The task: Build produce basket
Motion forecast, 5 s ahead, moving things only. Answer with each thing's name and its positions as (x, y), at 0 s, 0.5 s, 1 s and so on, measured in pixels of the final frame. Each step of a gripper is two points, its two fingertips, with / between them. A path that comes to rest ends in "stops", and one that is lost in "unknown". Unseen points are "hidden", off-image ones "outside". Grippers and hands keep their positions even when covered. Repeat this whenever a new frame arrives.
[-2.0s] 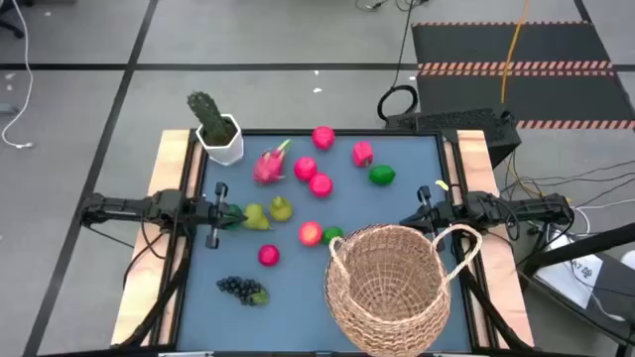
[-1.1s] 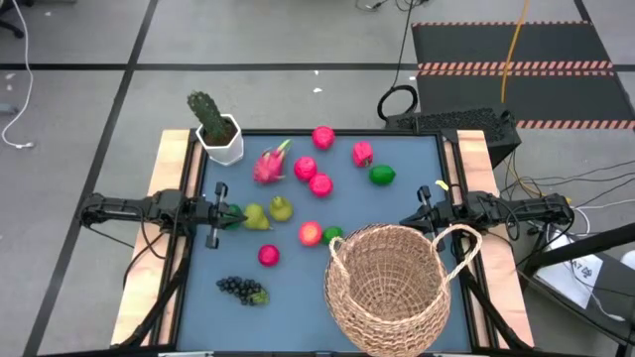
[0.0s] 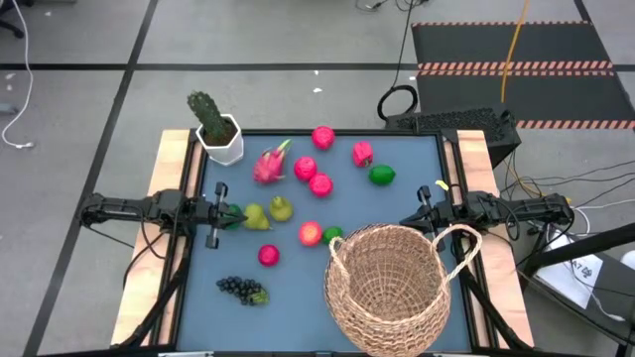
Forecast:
wicker basket with handles: (390, 283) (390, 284) (390, 283) (389, 281) (390, 278) (395, 268) (409, 249) (405, 250) (402, 250) (398, 253) (394, 261)
robot's left gripper: (248, 220)/(248, 221) (248, 220)/(248, 221) (248, 220)/(248, 221) (248, 220)/(248, 221) (248, 220)/(248, 220) (248, 220)/(248, 220) (248, 220)/(248, 220) (248, 219)/(248, 220) (247, 216)/(247, 216) (244, 205)/(244, 205) (260, 194)/(260, 195)
robot's right gripper: (399, 225)/(399, 225) (399, 225)/(399, 225) (399, 225)/(399, 225) (399, 216)/(399, 216) (401, 204)/(401, 204) (419, 182)/(419, 182) (406, 177)/(406, 177) (395, 183)/(395, 183) (386, 181)/(386, 181) (384, 193)/(384, 193) (384, 198)/(384, 198)

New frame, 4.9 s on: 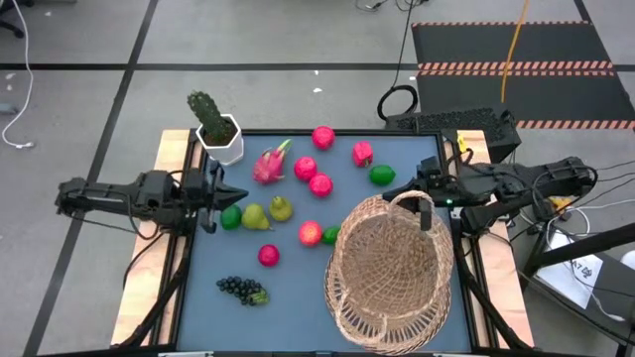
wicker basket with handles: (392, 264) (400, 251) (401, 250) (401, 249) (401, 248) (402, 246) (403, 237) (404, 238) (403, 239) (396, 249) (389, 260)
robot's left gripper: (252, 195)/(252, 195) (291, 189)/(291, 189) (311, 189)/(311, 189) (315, 192)/(315, 192) (315, 191)/(315, 191) (315, 190)/(315, 190) (337, 183)/(337, 183) (366, 184)/(373, 191) (364, 195)/(371, 203) (368, 204)/(368, 205) (361, 211)/(361, 212)
robot's right gripper: (383, 196)/(383, 196) (398, 195)/(398, 195) (417, 188)/(421, 182) (421, 173)/(426, 166) (422, 156)/(427, 148) (433, 148)/(440, 142) (432, 145)/(439, 137) (431, 155)/(437, 147) (431, 155)/(437, 147) (430, 161)/(435, 152) (443, 164)/(448, 156)

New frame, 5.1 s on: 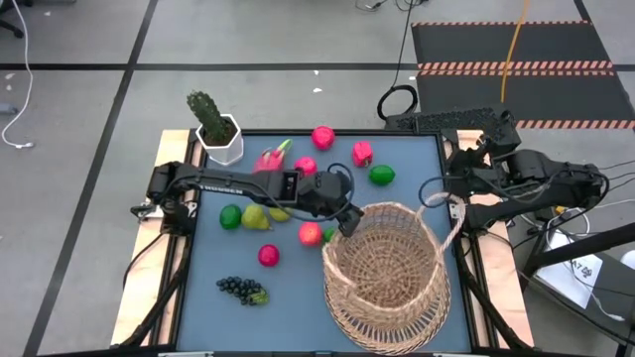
wicker basket with handles: (388, 262) (390, 267) (392, 269) (389, 266) (383, 262) (380, 260) (383, 266) (390, 278) stops
robot's left gripper: (363, 212)/(364, 213) (366, 216)/(366, 217) (365, 215)/(367, 217) (362, 205)/(370, 212) (356, 182)/(363, 187) (327, 180)/(333, 183) (360, 213)/(361, 214) (367, 225)/(368, 226) (365, 199)/(366, 199) (349, 190)/(350, 190) (321, 212)/(322, 213)
robot's right gripper: (446, 165)/(451, 157) (443, 150)/(445, 149) (433, 146)/(433, 146) (407, 139)/(407, 139) (404, 140)/(404, 140) (405, 133)/(405, 133) (414, 135)/(414, 135) (417, 132)/(417, 132) (413, 142)/(413, 142) (380, 152)/(381, 150) (372, 165)/(375, 153)

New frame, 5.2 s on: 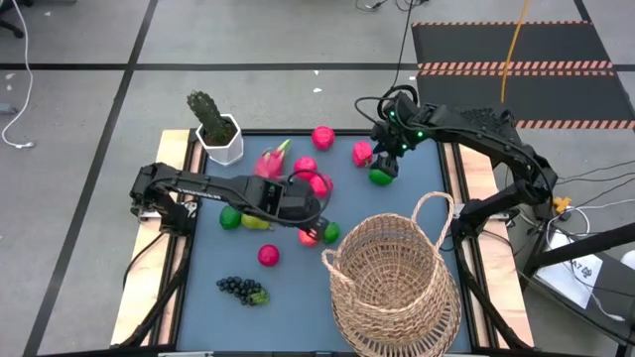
red-orange apple: (310, 233) (310, 233) (310, 233) (310, 233) (310, 233) (309, 233) (305, 234) (304, 234) (305, 235) (305, 230) (301, 220)
robot's left gripper: (308, 216)/(310, 217) (299, 225)/(304, 230) (285, 218)/(287, 241) (307, 198)/(307, 225) (305, 218)/(308, 244) (308, 224)/(312, 250) (305, 220)/(310, 245) (302, 222)/(308, 246) (304, 224)/(308, 248) (307, 227)/(310, 247) (304, 218)/(307, 239)
robot's right gripper: (370, 167)/(373, 153) (358, 170)/(362, 155) (355, 173)/(363, 160) (365, 164)/(375, 151) (383, 165)/(390, 149) (390, 168)/(398, 152) (388, 166)/(397, 153) stops

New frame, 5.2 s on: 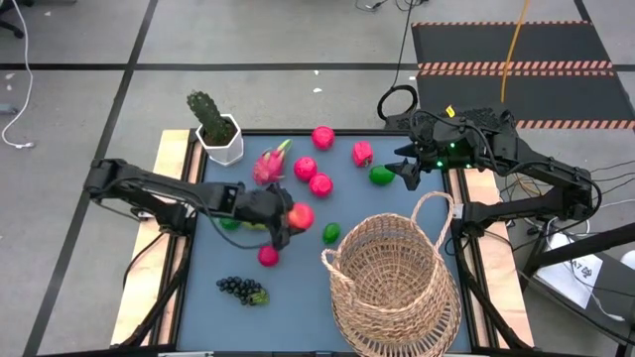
red-orange apple: (300, 216) (307, 176) (339, 167) (377, 177) (383, 189) (381, 191) (378, 195) (377, 201) (377, 201) (380, 198) (389, 199)
robot's left gripper: (301, 209)/(305, 229) (309, 167)/(315, 192) (342, 158)/(349, 184) (378, 167)/(386, 193) (383, 185)/(391, 204) (380, 194)/(387, 203) (376, 200)/(384, 208) (376, 204)/(383, 213) (376, 205)/(384, 212) (381, 199)/(390, 205) (379, 174)/(385, 181)
robot's right gripper: (385, 166)/(394, 153) (386, 167)/(395, 153) (396, 166)/(404, 152) (412, 173)/(416, 157) (411, 189)/(404, 159) (401, 201)/(393, 165) (385, 212)/(374, 177) (376, 222)/(364, 190) (375, 218)/(365, 191) (377, 217)/(368, 188) (383, 215)/(373, 187)

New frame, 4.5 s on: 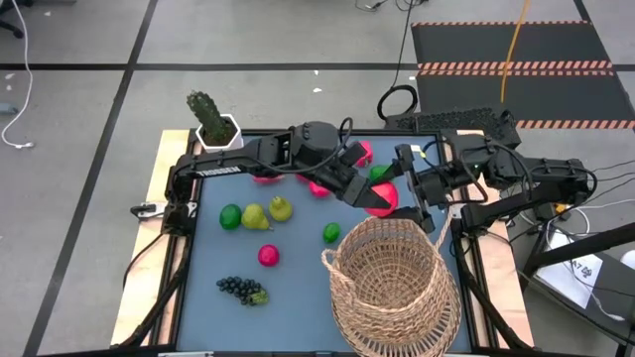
red-orange apple: (380, 198) (389, 199) (398, 199) (392, 202) (386, 223) (379, 248) (382, 254) (386, 260) (389, 267) (397, 267) (405, 267)
robot's left gripper: (381, 199)/(390, 205) (379, 174)/(385, 181) (352, 157)/(364, 166) (318, 159)/(337, 172) (293, 160)/(312, 178) (288, 179)/(305, 199) (298, 188)/(316, 206) (301, 187)/(319, 205) (303, 187)/(320, 205) (293, 195)/(310, 215) (268, 218)/(285, 239)
robot's right gripper: (377, 217)/(368, 188) (383, 215)/(373, 187) (398, 214)/(388, 189) (393, 211)/(384, 191) (372, 248)/(367, 228) (376, 263)/(373, 241) (384, 266)/(377, 244) (393, 277)/(384, 257) (391, 277)/(381, 254) (391, 275)/(381, 251) (390, 247)/(386, 226)

